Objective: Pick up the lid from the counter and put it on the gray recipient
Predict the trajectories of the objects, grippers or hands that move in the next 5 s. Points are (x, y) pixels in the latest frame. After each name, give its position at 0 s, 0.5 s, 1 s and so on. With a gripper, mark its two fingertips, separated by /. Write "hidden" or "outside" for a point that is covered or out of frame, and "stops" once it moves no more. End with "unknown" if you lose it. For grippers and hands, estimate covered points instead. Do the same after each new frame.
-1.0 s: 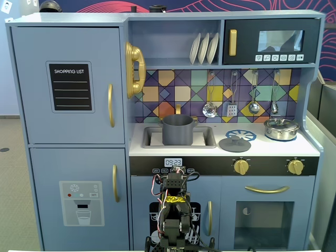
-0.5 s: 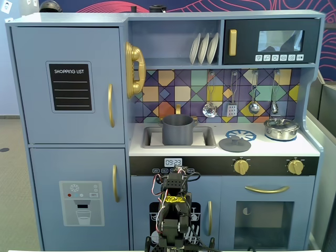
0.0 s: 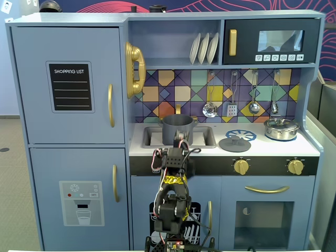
gray round lid: (235, 144) (235, 144) (235, 144) (235, 144) (235, 144) (235, 144) (237, 143) (228, 134) (205, 124) (183, 115) (178, 116)
black robot gripper: (186, 160)/(182, 160) (211, 140)/(205, 140) (222, 140)/(213, 140) (232, 141)/(222, 140) (241, 140)/(229, 140) (242, 140)/(232, 139) (240, 138)/(234, 137) (230, 130)/(224, 129) (208, 121)/(202, 120) (186, 112)/(180, 111) (181, 112)/(175, 112)

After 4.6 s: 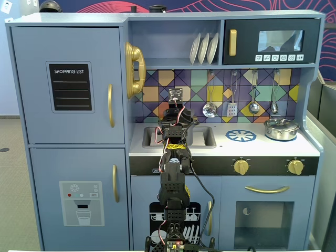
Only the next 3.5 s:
black robot gripper: (181, 110)/(175, 110) (181, 113)/(175, 113) (182, 116)/(174, 116) (184, 118)/(174, 118) (182, 132)/(176, 132) (179, 179)/(176, 179) (177, 187)/(174, 187) (178, 186)/(175, 186)

